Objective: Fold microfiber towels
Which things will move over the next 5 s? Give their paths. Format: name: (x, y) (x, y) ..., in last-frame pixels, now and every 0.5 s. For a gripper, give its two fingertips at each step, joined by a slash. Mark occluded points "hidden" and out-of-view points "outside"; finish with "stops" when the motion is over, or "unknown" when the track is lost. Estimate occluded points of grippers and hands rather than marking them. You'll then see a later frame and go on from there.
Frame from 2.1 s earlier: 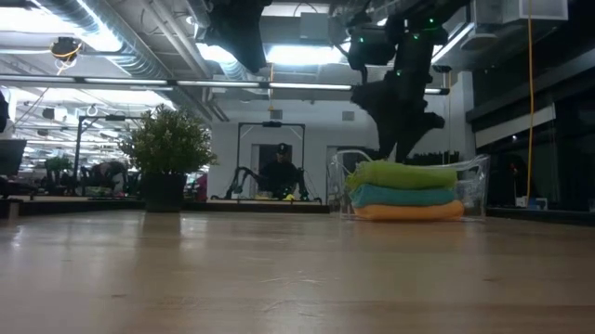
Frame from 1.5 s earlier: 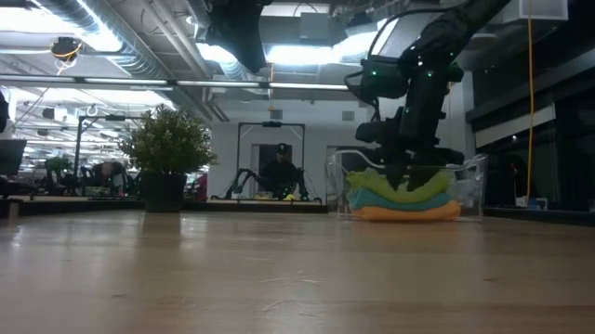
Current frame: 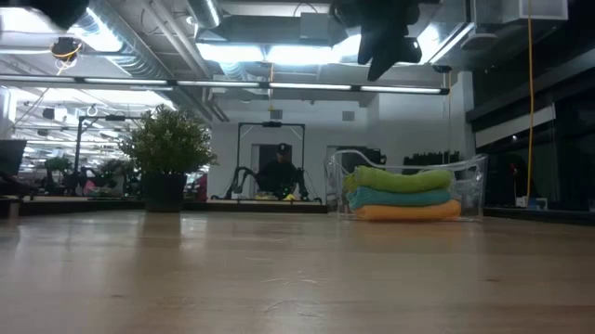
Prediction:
robot's right gripper: (362, 64)/(371, 80) (358, 54)/(367, 72) (355, 52)/(361, 70) (359, 54)/(362, 71) (374, 60)/(373, 76) stops

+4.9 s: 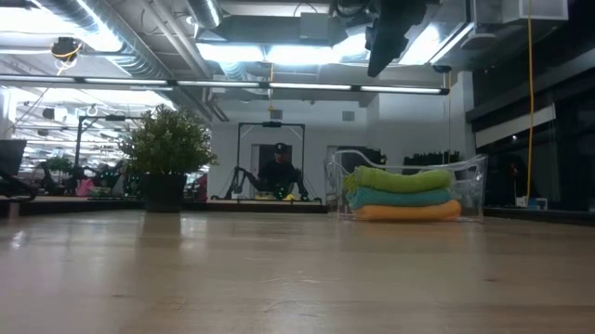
loose orange microfiber towel: hidden hidden (78, 117) (139, 131) (152, 134) (154, 135) (142, 158) (127, 185) (115, 205) stops
robot's right gripper: (376, 61)/(372, 76) (375, 61)/(371, 75) (364, 48)/(359, 65) outside outside outside (332, 75)/(304, 105) (352, 92)/(330, 123) (266, 127)/(259, 140) (276, 198)/(265, 207) (290, 196)/(277, 208)

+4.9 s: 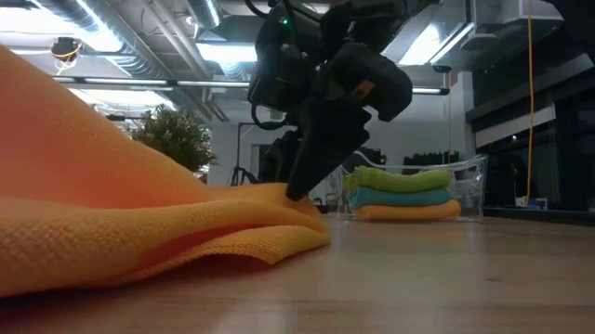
loose orange microfiber towel: (116, 204) (136, 177) (209, 119) (309, 96) (350, 100) (335, 120) (302, 161) (285, 158) hidden hidden (297, 191)
robot's left gripper: outside outside outside outside outside outside (151, 29)/(151, 29) (124, 101)/(124, 101) outside outside (141, 128)/(141, 128)
robot's right gripper: (291, 196)/(276, 209) (285, 172)/(284, 173) (332, 19)/(332, 19) outside outside outside (389, 74)/(389, 75) (381, 91)/(381, 91) outside (462, 35)/(462, 35) (393, 122)/(393, 122)

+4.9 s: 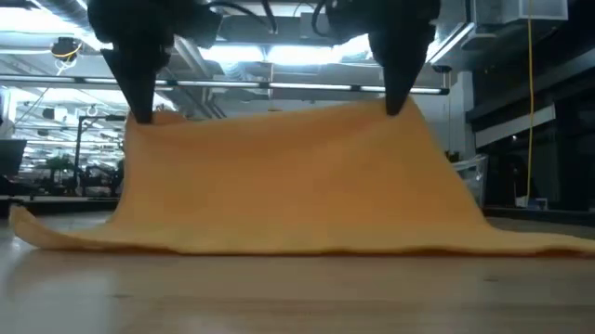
loose orange microfiber towel: (299, 190) (290, 195) (295, 207) (280, 227) (284, 232) (284, 232) (284, 232) (287, 237) (304, 255) (311, 250) (311, 250)
robot's left gripper: (143, 123)/(143, 123) (130, 117)/(130, 117) (103, 149)/(103, 149) (65, 182)/(56, 182) (34, 97)/(14, 87) (99, 39)/(92, 27) outside outside (162, 40)/(164, 35) (152, 52)/(155, 47) (152, 52)/(154, 47)
robot's right gripper: (395, 114)/(395, 114) (409, 145)/(409, 145) (431, 169)/(431, 169) (467, 173)/(462, 177) (477, 136)/(468, 145) (391, 100)/(397, 122) (168, 147)/(202, 171) (113, 226)/(155, 234) (261, 275)/(271, 281) (343, 49)/(348, 89) (478, 11)/(462, 39)

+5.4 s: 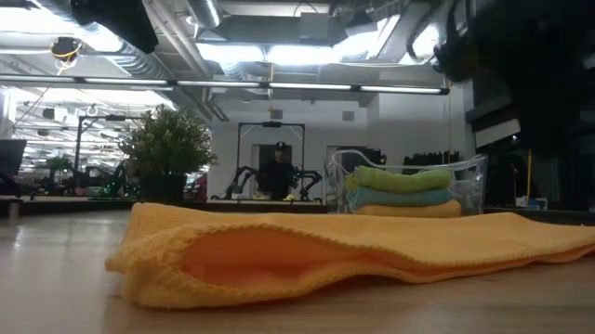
loose orange microfiber towel: (311, 250) (284, 254) (165, 268) (158, 268) (158, 268) (158, 268) (161, 257) (158, 249) stops
robot's left gripper: (152, 52)/(155, 47) (153, 52)/(155, 46) (153, 51)/(156, 46) (157, 49)/(159, 43) (158, 43)/(161, 36) (161, 39)/(163, 31) stops
robot's right gripper: (538, 148)/(547, 155) (462, 248)/(485, 252) (279, 240)/(299, 246) (195, 215)/(212, 216) (240, 122)/(253, 130) (265, 224)/(280, 222) (264, 214)/(276, 207) (251, 193)/(265, 193) (168, 150)/(187, 157) (204, 164)/(221, 166) (256, 71)/(268, 90)

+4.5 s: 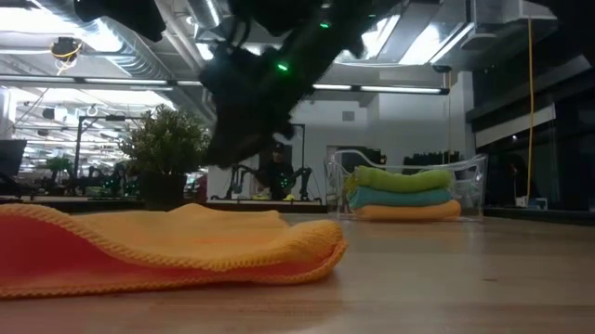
robot's left gripper: (160, 40)/(162, 33) (163, 39)/(165, 32) (167, 38)/(170, 31) (167, 38)/(170, 30) (167, 37)/(171, 30) (167, 38)/(170, 30) (154, 25)/(156, 15) outside (200, 10)/outside outside outside
robot's right gripper: (204, 164)/(221, 166) (256, 71)/(268, 90) (227, 109)/(243, 123) (192, 152)/(215, 159) (197, 202)/(220, 206) (186, 145)/(209, 154) (194, 46)/(216, 65) outside outside outside outside/(341, 39)

